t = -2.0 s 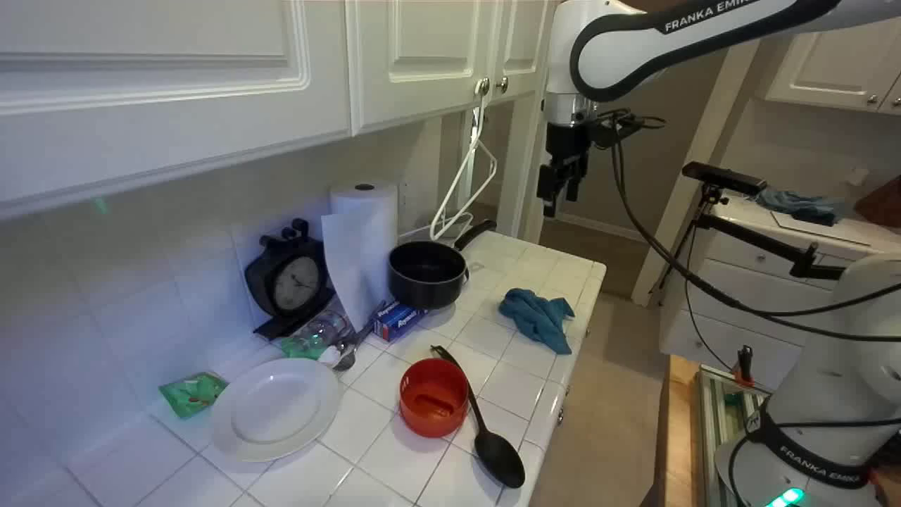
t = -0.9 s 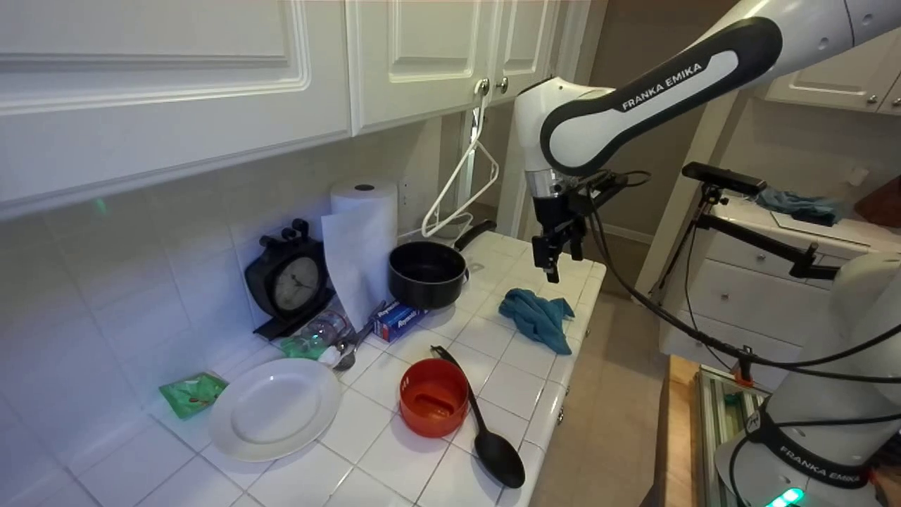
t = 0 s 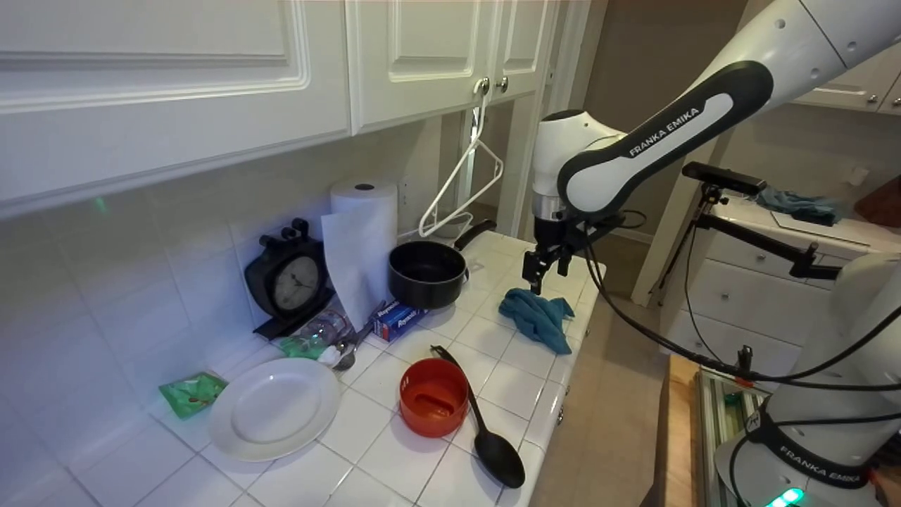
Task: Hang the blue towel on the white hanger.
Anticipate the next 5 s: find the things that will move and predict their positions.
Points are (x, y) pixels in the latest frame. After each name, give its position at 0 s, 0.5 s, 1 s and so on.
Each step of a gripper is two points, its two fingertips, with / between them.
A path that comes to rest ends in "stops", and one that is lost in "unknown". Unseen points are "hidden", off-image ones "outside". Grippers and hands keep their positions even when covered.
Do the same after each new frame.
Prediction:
blue towel: (538, 317) (538, 317) (538, 317) (538, 317) (538, 317) (538, 317) (538, 317) (536, 316) (532, 309) (529, 305) (529, 294)
gripper: (561, 274)/(537, 291) (563, 274)/(537, 293) (555, 286)/(528, 301) (557, 302)/(531, 316) (556, 310)/(532, 325) (556, 318)/(533, 336) (560, 328)/(543, 344) (555, 332)/(550, 338) (548, 320)/(547, 321) (540, 286)/(539, 287) (533, 262)/(531, 263)

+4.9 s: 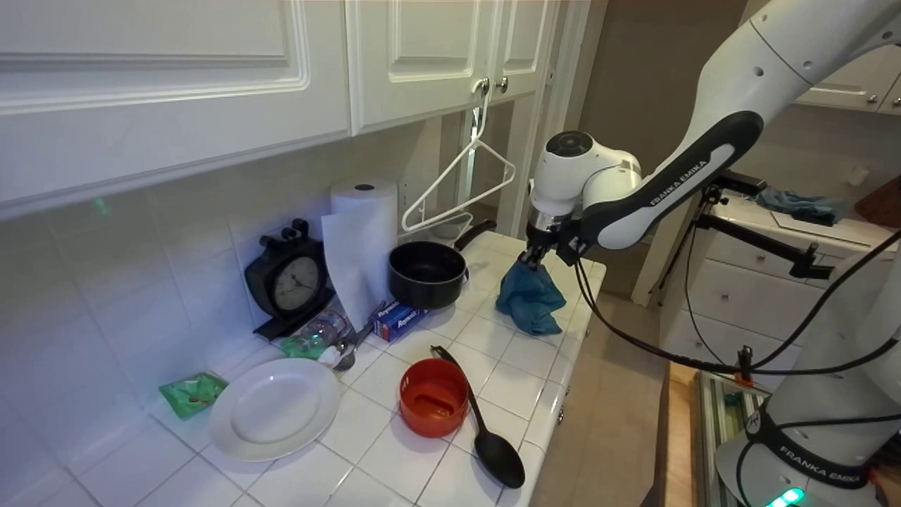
blue towel: (529, 296) (524, 285) (508, 265) (495, 244) (492, 228) (487, 217) (477, 219) (469, 219) (463, 219) (460, 222) (456, 226)
white hanger: (463, 166) (462, 166) (463, 166) (462, 166) (464, 166) (463, 166) (461, 166) (454, 163) (450, 162) (446, 161) (441, 159)
gripper: (533, 266)/(532, 267) (529, 237)/(528, 238) (522, 210)/(520, 211) (515, 187)/(514, 188) (511, 165)/(509, 167) (504, 150)/(502, 152) (493, 153)/(491, 155) (479, 156)/(478, 158) (471, 159)/(469, 161) (464, 160)/(463, 162) (453, 171)/(452, 172)

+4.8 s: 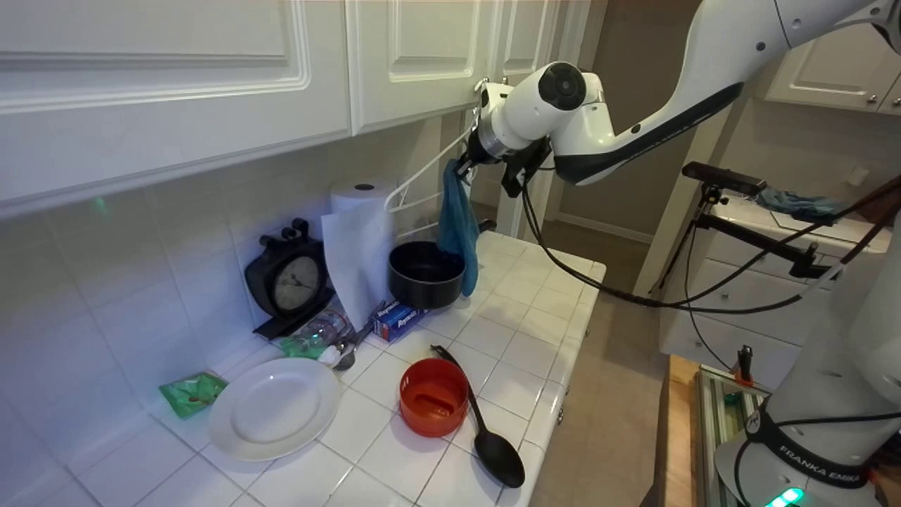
blue towel: (458, 225) (455, 227) (451, 228) (446, 223) (441, 219) (442, 215) (448, 213) (451, 214) (452, 220) stops
white hanger: (443, 159) (437, 158) (432, 156) (428, 153) (426, 151) (432, 153) (440, 156) (443, 159) (450, 163) stops
gripper: (457, 166)/(456, 168) (449, 175)/(448, 176) (446, 171)/(445, 173) (440, 168)/(439, 170) (440, 157)/(439, 159) (443, 152)/(442, 154) (456, 143)/(454, 145) (459, 143)/(457, 145) (453, 162)/(452, 164) (451, 169)/(449, 171) (446, 177)/(445, 179)

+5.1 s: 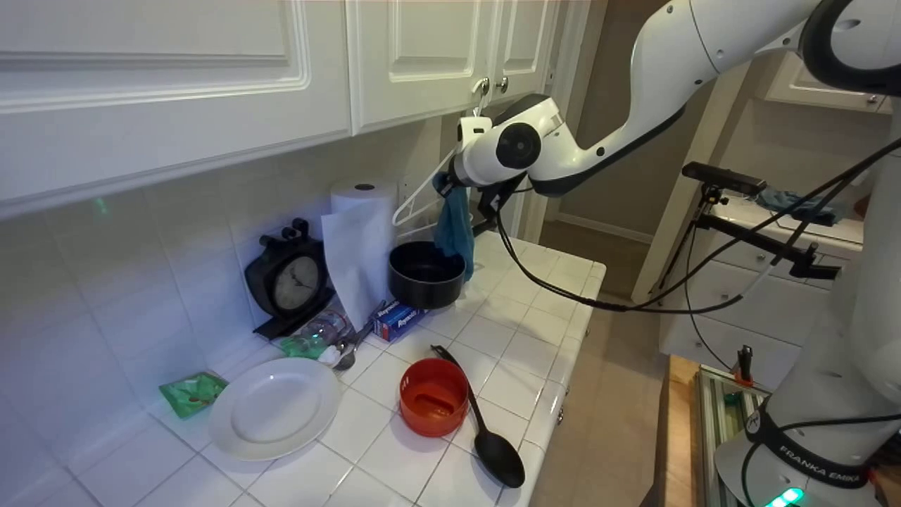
gripper: (446, 177)/(444, 178) (448, 171)/(442, 180) (454, 164)/(437, 187) (454, 165)/(433, 190) (445, 171)/(433, 181) (443, 164)/(442, 165) (448, 166)/(442, 170) (460, 156)/(436, 170) (462, 156)/(430, 175) (462, 158)/(431, 178) (472, 161)/(439, 181)

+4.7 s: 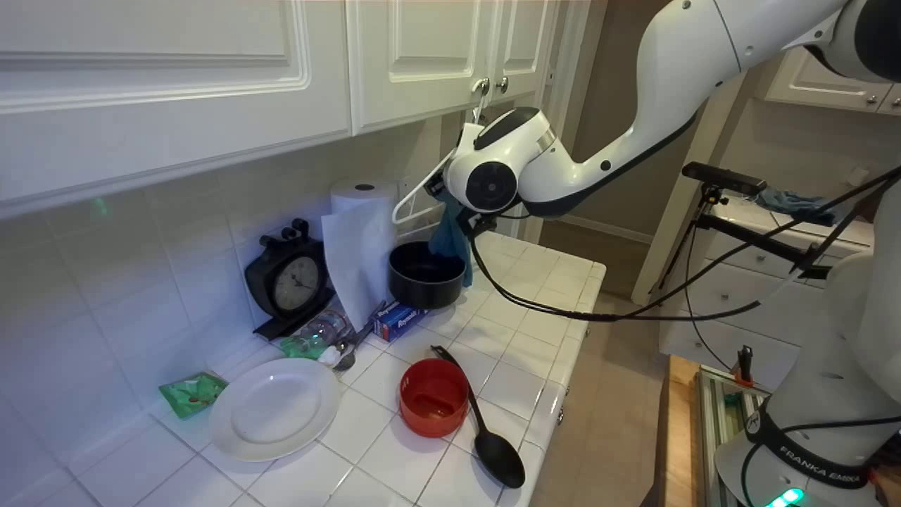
gripper: (467, 158)/(435, 178) (472, 165)/(441, 186) (470, 170)/(441, 193) (484, 164)/(454, 187) (494, 186)/(468, 210) (503, 203)/(481, 229) (499, 216)/(480, 243) (484, 225)/(472, 243) (472, 236)/(470, 240) (471, 230)/(470, 232) (485, 223)/(485, 224)

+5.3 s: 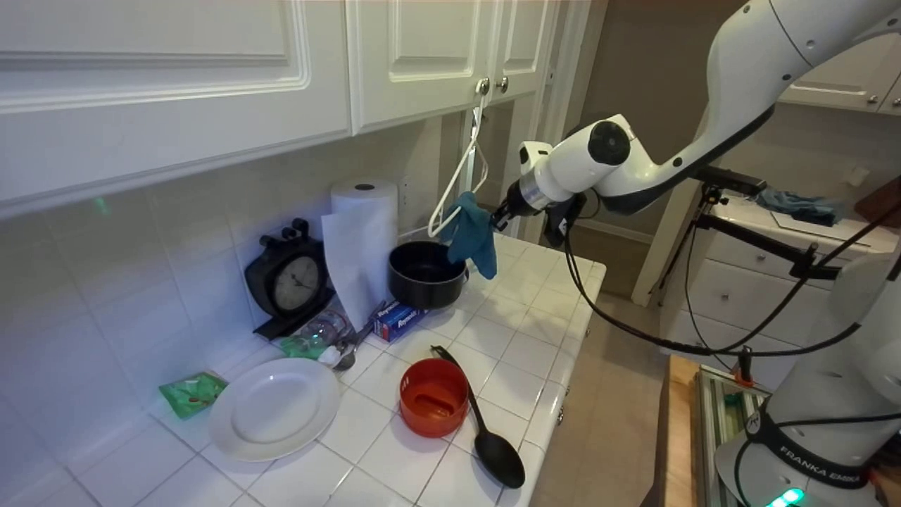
blue towel: (470, 235) (474, 226) (483, 209) (474, 210) (465, 214) (460, 218) (463, 229) (465, 241) stops
gripper: (491, 219)/(490, 220) (496, 201)/(495, 202) (499, 171)/(498, 172) (493, 173)/(492, 174) (485, 174)/(480, 178) (494, 167)/(476, 183) (504, 158)/(479, 182) (508, 165)/(484, 189) (520, 178)/(497, 202) (551, 197)/(531, 218) (585, 200)/(564, 220)

